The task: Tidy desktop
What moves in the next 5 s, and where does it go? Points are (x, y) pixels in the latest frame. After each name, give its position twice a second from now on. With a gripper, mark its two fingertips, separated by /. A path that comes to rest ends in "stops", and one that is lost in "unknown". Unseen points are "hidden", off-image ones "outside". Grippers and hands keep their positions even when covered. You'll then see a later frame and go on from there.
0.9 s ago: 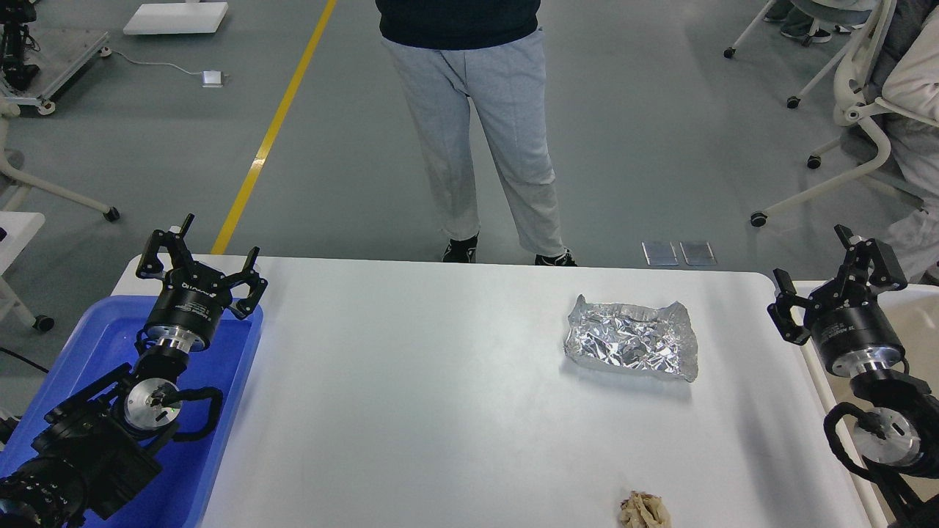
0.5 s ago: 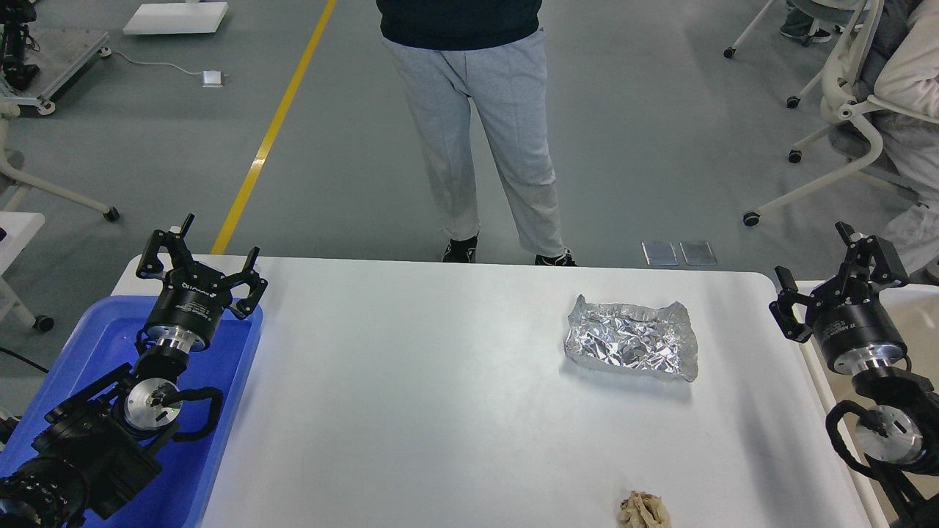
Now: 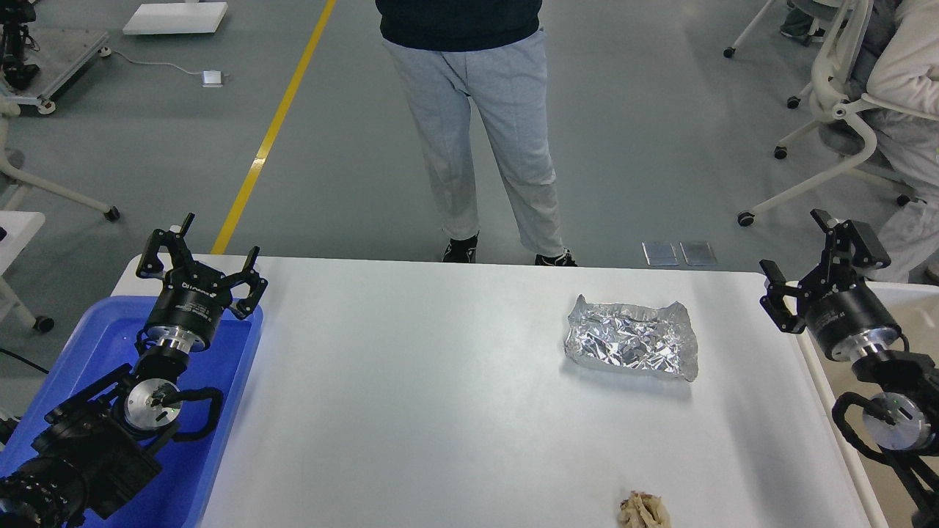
crumpled aluminum foil tray: (631, 339) (631, 339) (631, 339) (631, 339) (631, 339) (631, 339) (629, 348) (612, 342) (621, 277) (650, 198) (697, 160)
robot's right gripper: (830, 210)/(779, 254) (785, 195)/(758, 249) (719, 252)/(752, 283) (686, 303)/(735, 312) (648, 338)/(697, 333) (651, 335)/(685, 330) (670, 335)/(670, 335) (658, 325)/(658, 325) (661, 260)/(661, 260) (693, 159)/(693, 159) (751, 127)/(751, 127)

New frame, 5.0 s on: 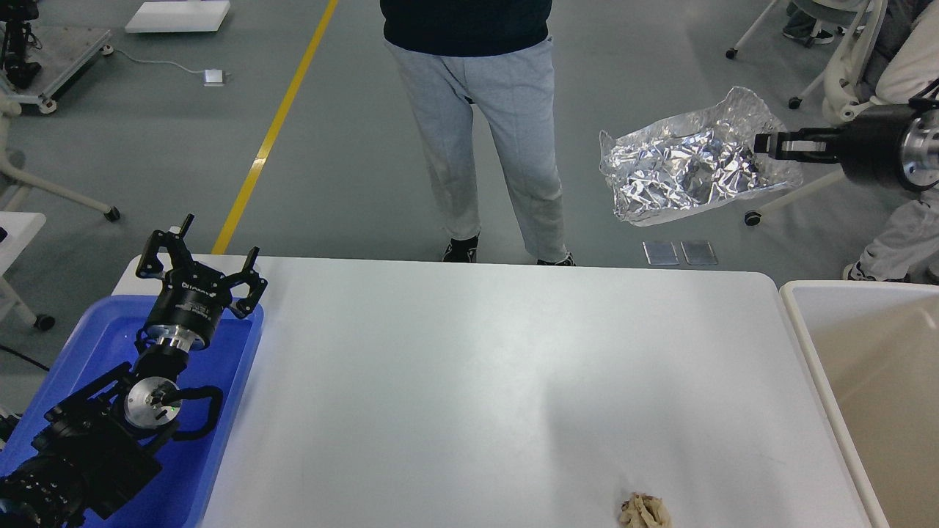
crumpled aluminum foil tray: (698, 160) (869, 173) (932, 244) (938, 331) hidden hidden hidden hidden hidden hidden hidden
robot's right gripper: (754, 127)/(754, 127) (919, 162)/(919, 162) outside outside outside outside outside outside outside/(925, 325) (878, 236)/(823, 276) unknown

